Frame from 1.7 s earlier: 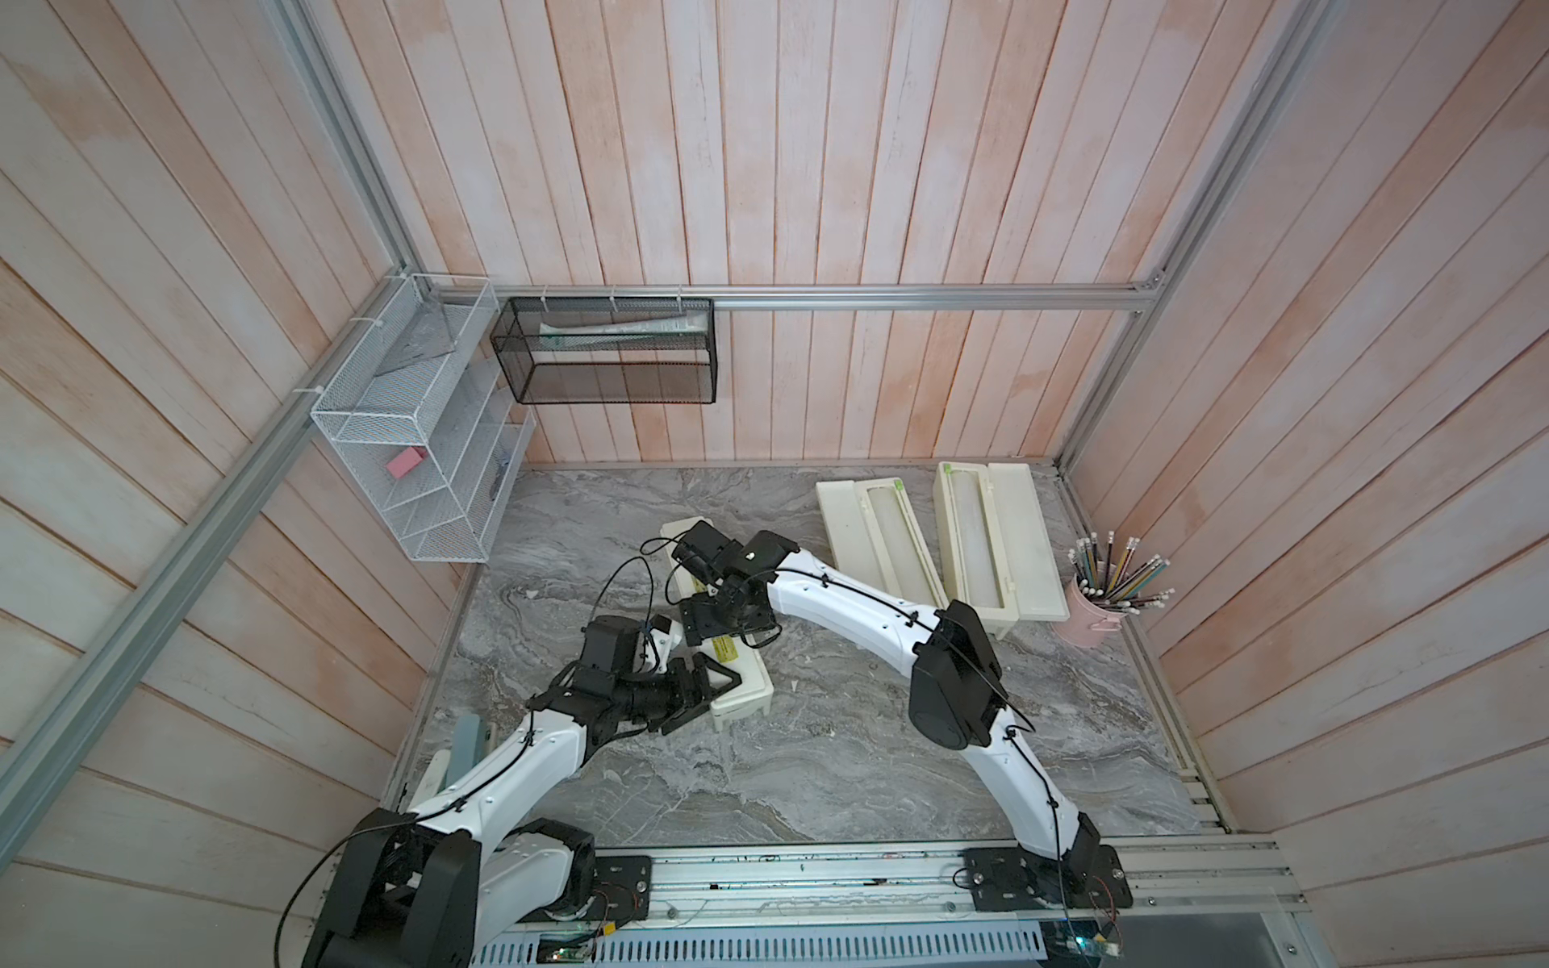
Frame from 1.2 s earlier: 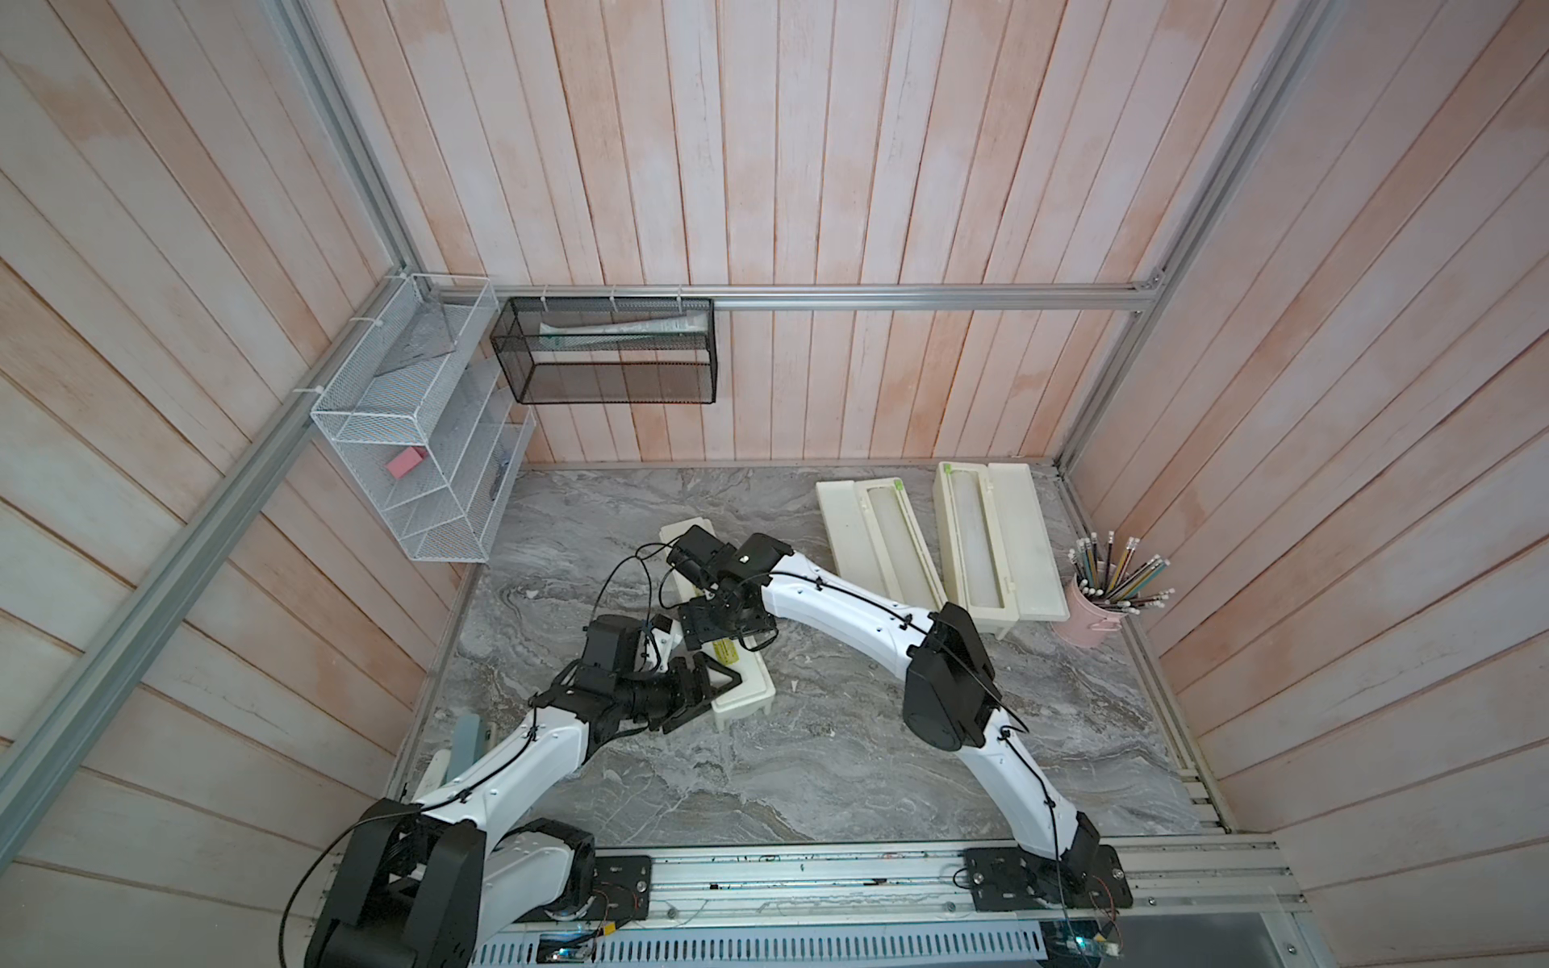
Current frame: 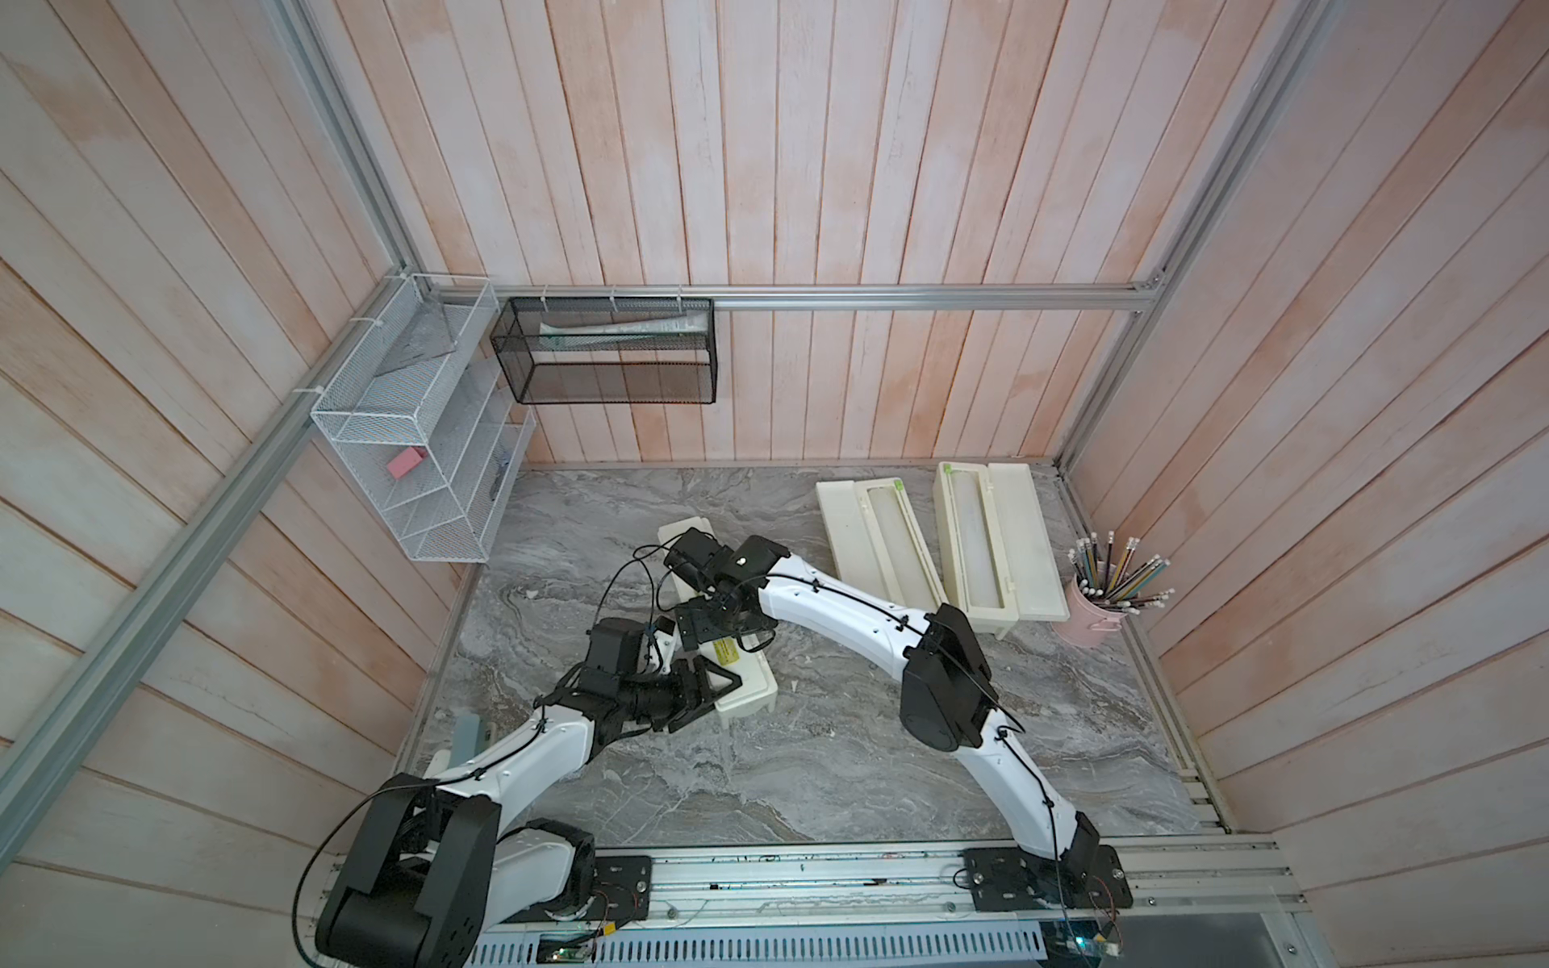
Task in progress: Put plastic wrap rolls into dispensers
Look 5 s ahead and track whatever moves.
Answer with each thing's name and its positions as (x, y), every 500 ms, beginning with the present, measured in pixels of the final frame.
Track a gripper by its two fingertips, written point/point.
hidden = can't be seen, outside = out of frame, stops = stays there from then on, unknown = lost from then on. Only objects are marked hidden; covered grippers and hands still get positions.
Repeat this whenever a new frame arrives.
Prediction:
robot's left gripper: (715, 703)/(740, 684) (715, 704)/(740, 684) (714, 700)/(740, 681) (718, 699)/(743, 680) (716, 690)/(740, 670) (684, 627)/(707, 604) (679, 591)/(699, 571) (685, 573)/(700, 554) (681, 561)/(698, 539) (680, 556)/(694, 538) (665, 577)/(692, 545)
robot's right gripper: (691, 637)/(747, 622) (690, 616)/(747, 601) (741, 642)/(788, 633) (732, 662)/(762, 661) (734, 652)/(764, 654) (724, 571)/(753, 576) (711, 566)/(735, 571) (705, 552)/(727, 557) (702, 543)/(725, 550) (702, 541)/(725, 548) (715, 539)/(752, 540)

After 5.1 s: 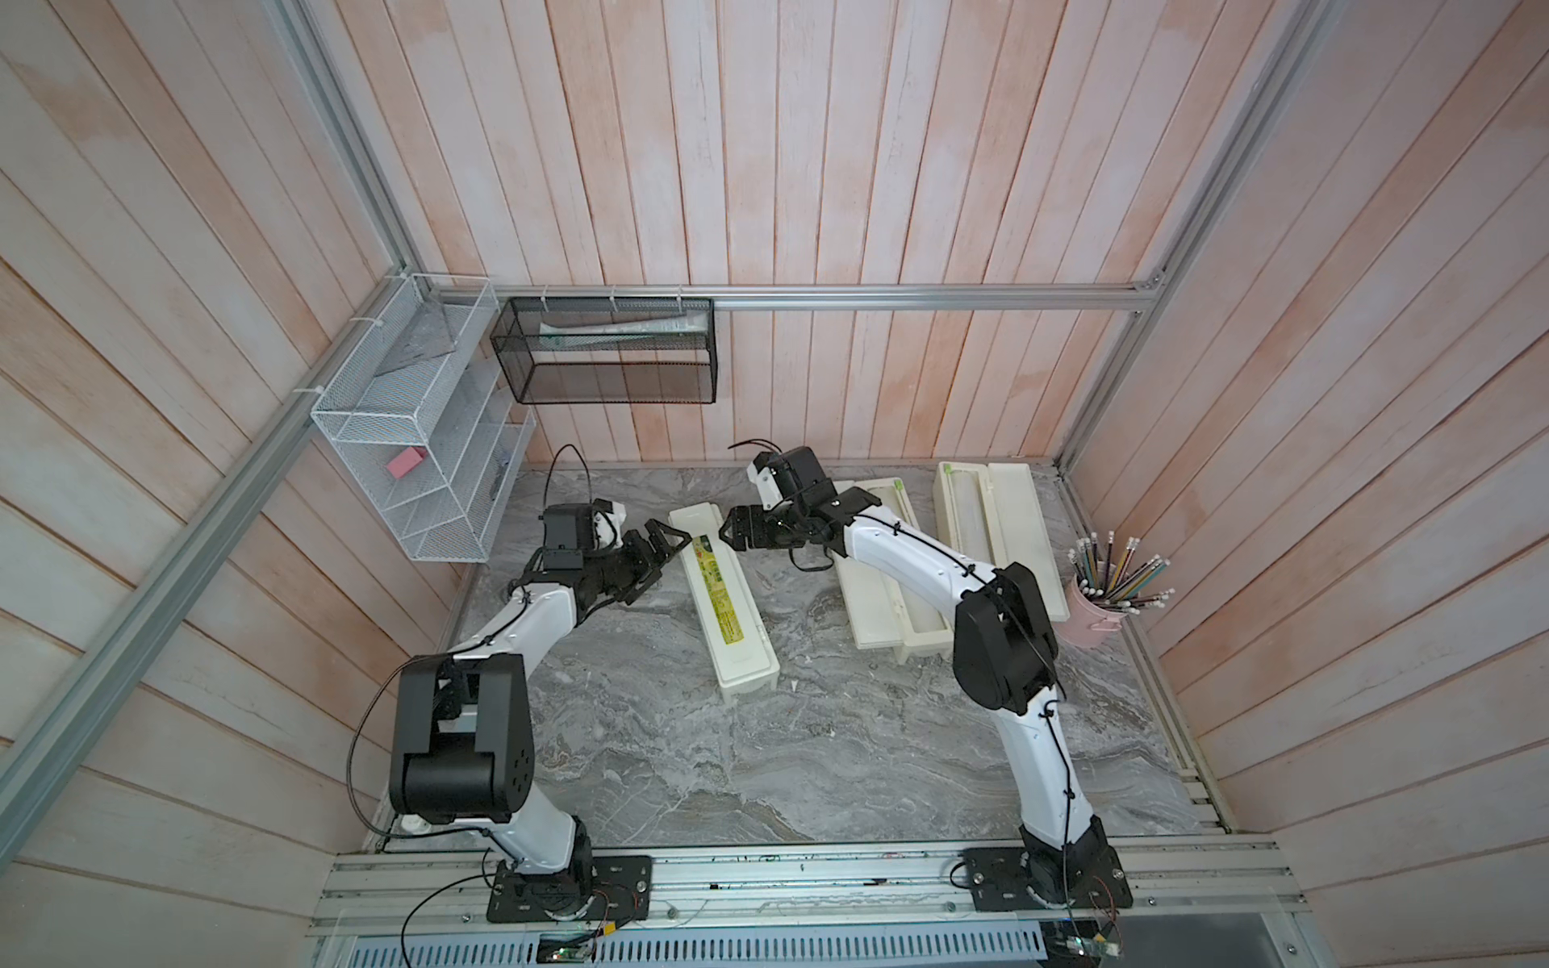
robot's left gripper: (661, 572)/(690, 539) (647, 614)/(681, 579) (645, 638)/(679, 602) (645, 638)/(679, 601) (662, 604)/(686, 569) (689, 594)/(706, 560) (708, 580)/(724, 546) (718, 567)/(730, 532) (752, 539)/(776, 509) (635, 537)/(685, 523) (579, 608)/(635, 603)
robot's right gripper: (719, 536)/(757, 534) (692, 589)/(737, 573) (699, 596)/(745, 579) (696, 604)/(737, 588) (706, 599)/(745, 588) (709, 593)/(746, 586) (705, 592)/(741, 586) (710, 582)/(756, 573) (799, 590)/(855, 576) (912, 594)/(972, 589) (995, 604)/(1057, 615)

